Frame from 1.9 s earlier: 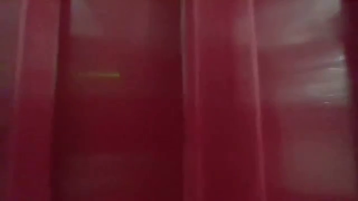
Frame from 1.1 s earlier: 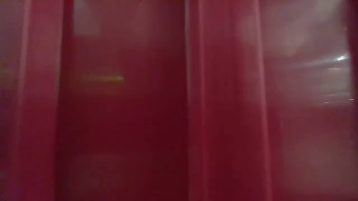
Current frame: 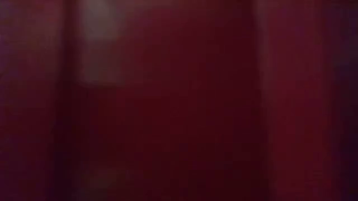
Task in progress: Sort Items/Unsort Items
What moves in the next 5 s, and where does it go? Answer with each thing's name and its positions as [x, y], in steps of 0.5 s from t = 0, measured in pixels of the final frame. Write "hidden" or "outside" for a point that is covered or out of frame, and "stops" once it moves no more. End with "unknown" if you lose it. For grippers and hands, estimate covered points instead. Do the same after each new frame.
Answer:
red ribbed plastic crate: [179, 100] [177, 94] [178, 97] [179, 100] [179, 100] [179, 100] [179, 100] [179, 100] [175, 91] [172, 83] [173, 85]

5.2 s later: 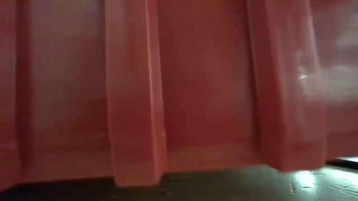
red ribbed plastic crate: [173, 87] [178, 98] stops

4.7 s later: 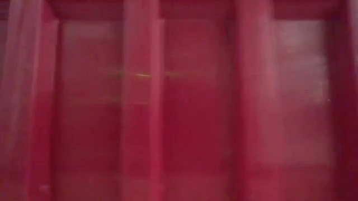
red ribbed plastic crate: [179, 100] [179, 100] [179, 100] [179, 100] [179, 100] [179, 100] [179, 100] [178, 94] [176, 84] [176, 83] [173, 84]

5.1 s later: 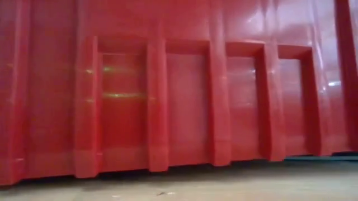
red ribbed plastic crate: [173, 84] [174, 78] [177, 89] [179, 93] stops

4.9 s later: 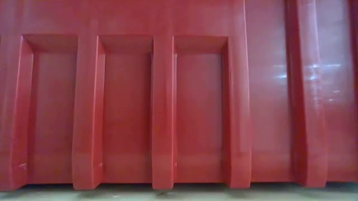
red ribbed plastic crate: [179, 92] [179, 95] [179, 98] stops

